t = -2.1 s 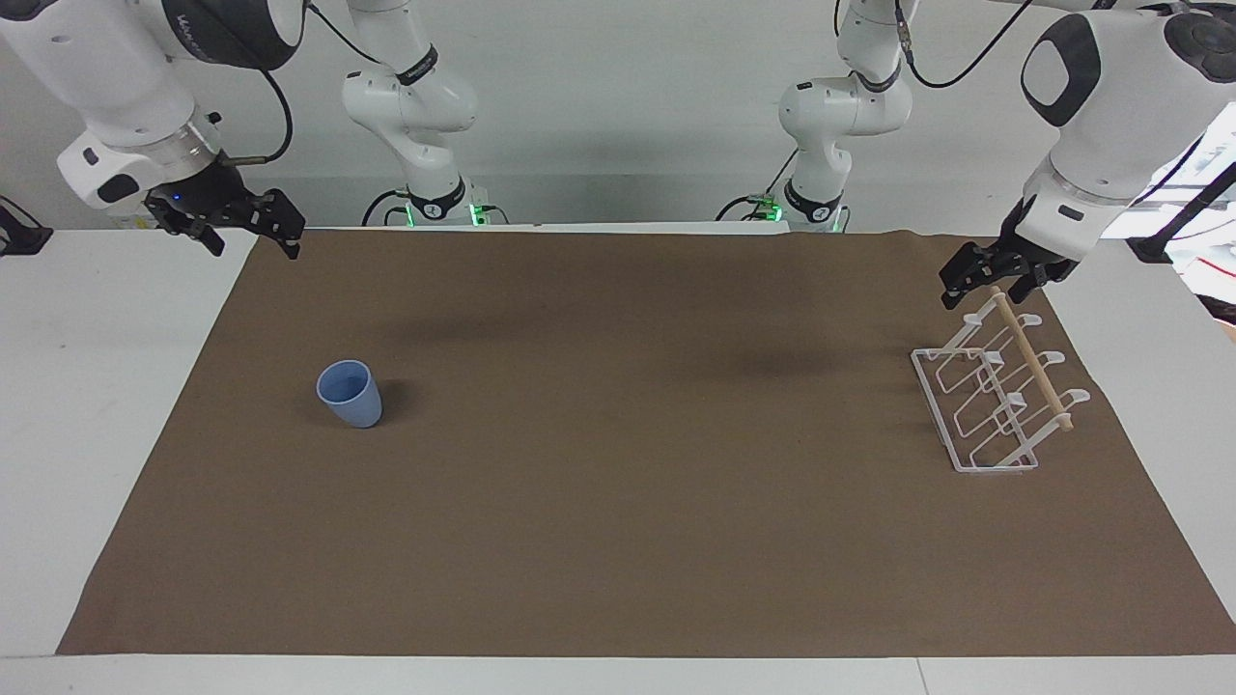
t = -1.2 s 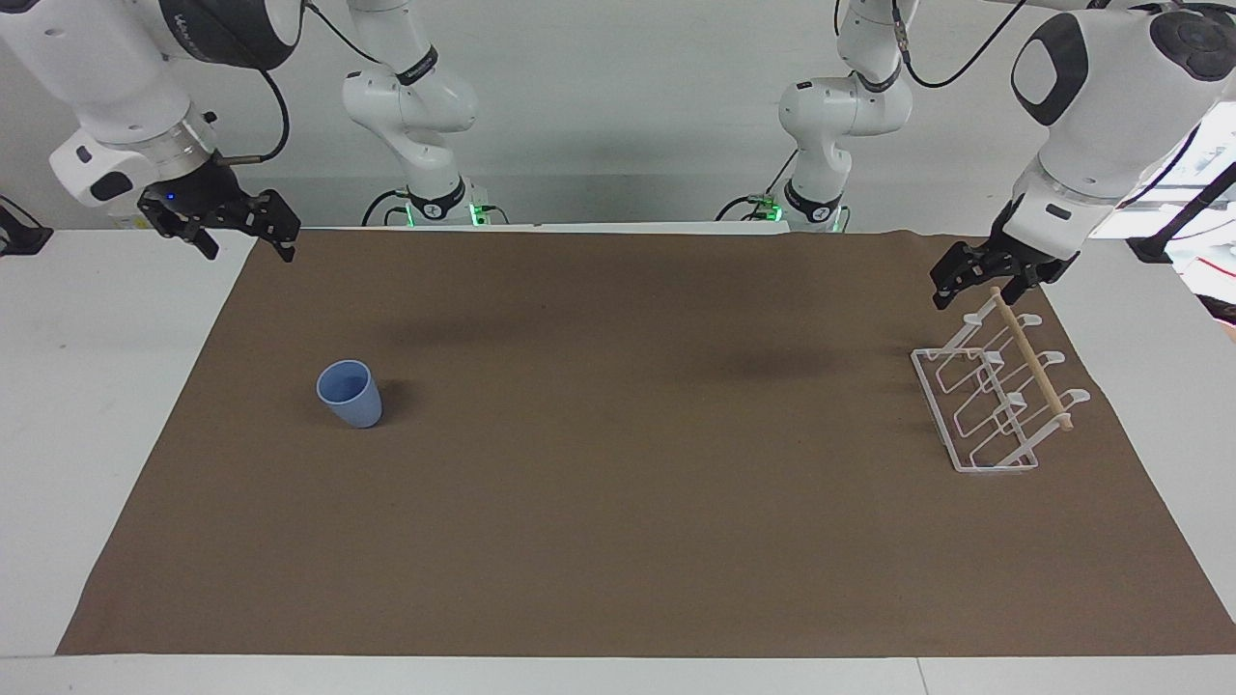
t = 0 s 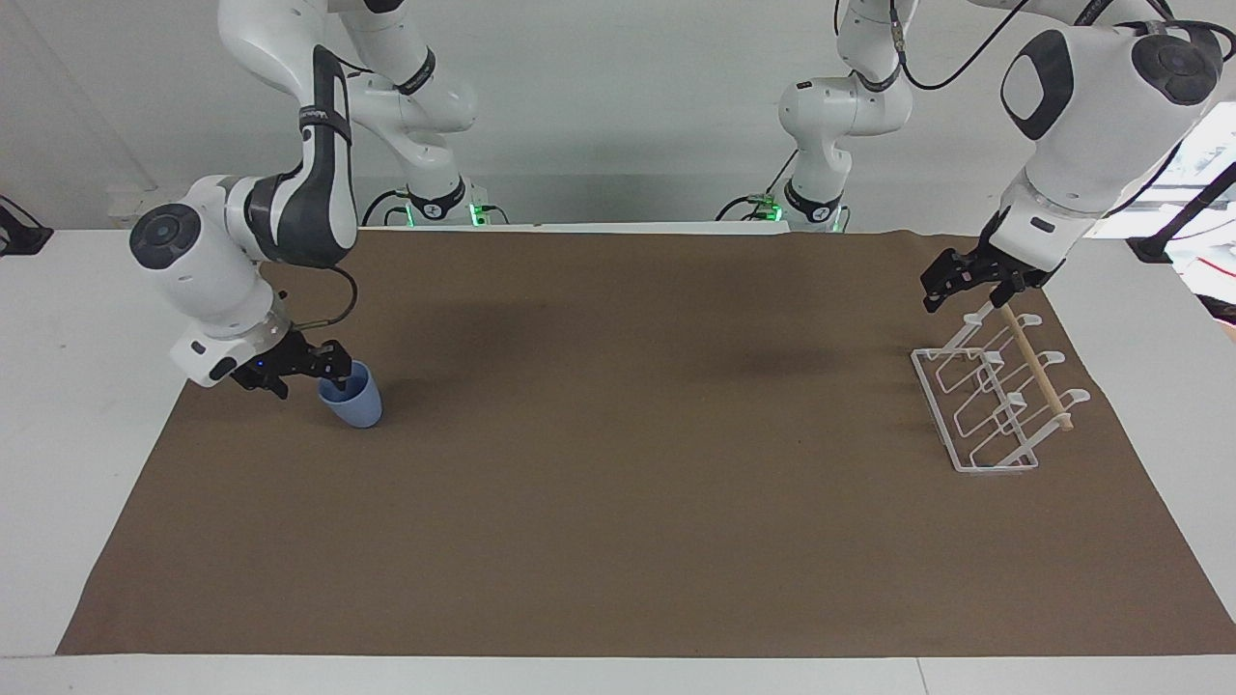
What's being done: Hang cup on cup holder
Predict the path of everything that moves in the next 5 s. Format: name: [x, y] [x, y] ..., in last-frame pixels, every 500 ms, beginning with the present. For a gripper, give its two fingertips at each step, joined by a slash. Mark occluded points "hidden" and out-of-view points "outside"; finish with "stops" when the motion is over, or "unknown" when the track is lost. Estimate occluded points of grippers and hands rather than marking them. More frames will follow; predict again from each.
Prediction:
blue plastic cup: [350, 394] [350, 394] [350, 394] [349, 394] [348, 393] [365, 380] [445, 335] [558, 290] [625, 277] [641, 270] [643, 268]
robot's left gripper: [930, 306]/[992, 301] [930, 304]/[991, 300] [930, 305]/[992, 301] [931, 306]/[993, 302] [929, 306]/[990, 302] [929, 306]/[990, 301] [932, 308]/[993, 303] [932, 308]/[993, 302] [920, 312]/[974, 295] [898, 323]/[905, 275] [847, 314]/[837, 263]
robot's right gripper: [289, 395]/[343, 387] [294, 402]/[344, 393] [301, 400]/[341, 393] [310, 399]/[336, 395] [325, 398]/[328, 397] [334, 387]/[337, 386] [420, 349]/[422, 348] [531, 311]/[532, 309] [603, 294]/[605, 293] [621, 283]/[622, 282] [623, 282]/[624, 280]

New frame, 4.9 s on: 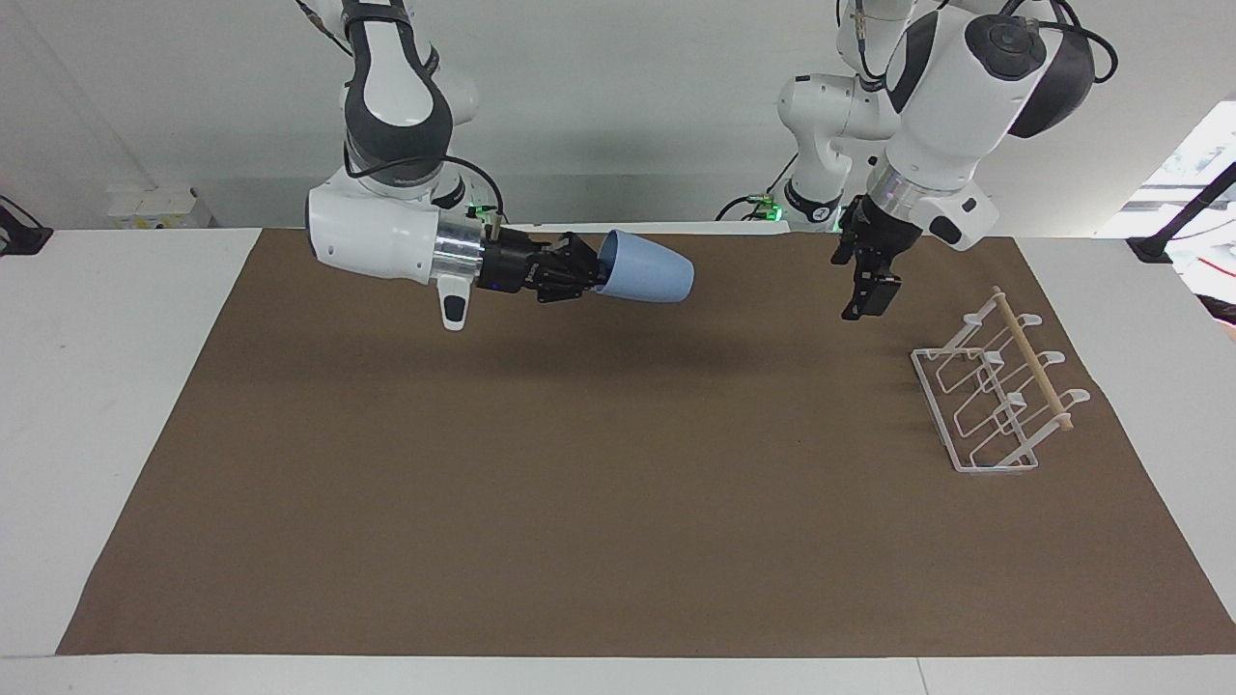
blue plastic cup: [643, 268] [643, 268] [643, 268] [643, 268] [641, 270] [639, 270] [639, 270] [643, 274] [657, 283] [793, 331] [906, 362]
robot's left gripper: [853, 315]/[843, 264] [776, 301]/[768, 254] [714, 291]/[703, 248] [684, 318]/[672, 273] [665, 316]/[655, 272] [656, 311]/[649, 278] [656, 311]/[650, 278] [660, 314]/[653, 281] [671, 319]/[664, 286] [822, 362]/[814, 328] [945, 382]/[939, 343]
robot's right gripper: [623, 282]/[624, 280] [623, 282]/[624, 281] [622, 283]/[623, 281] [622, 282]/[623, 280] [620, 284]/[621, 282] [619, 284]/[620, 283] [619, 284]/[622, 282] [599, 297]/[620, 272] [464, 342]/[506, 319] [315, 347]/[376, 335] [228, 263]/[298, 259]

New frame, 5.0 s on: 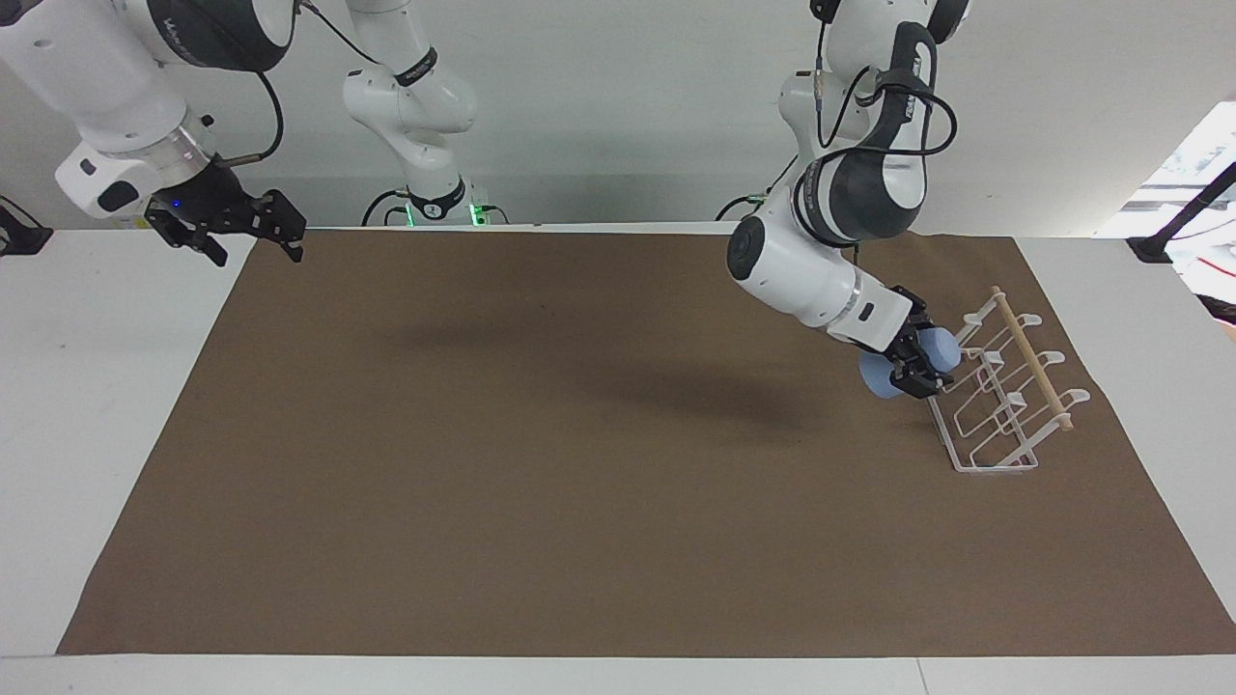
blue plastic cup: [910, 363] [970, 365] [996, 374] [1016, 375] [1018, 386] [1019, 391] [995, 420] stops
robot's left gripper: [949, 382]/[942, 343] [1020, 379]/[1011, 337] [1049, 391]/[1038, 350] [1069, 390]/[1057, 349] [1069, 402]/[1057, 361] [1068, 407]/[1057, 366] [1070, 417]/[1053, 361] [1064, 400]/[1037, 348] [1136, 336]/[1105, 278] [1125, 335]/[1138, 277] [1052, 328]/[1107, 303]

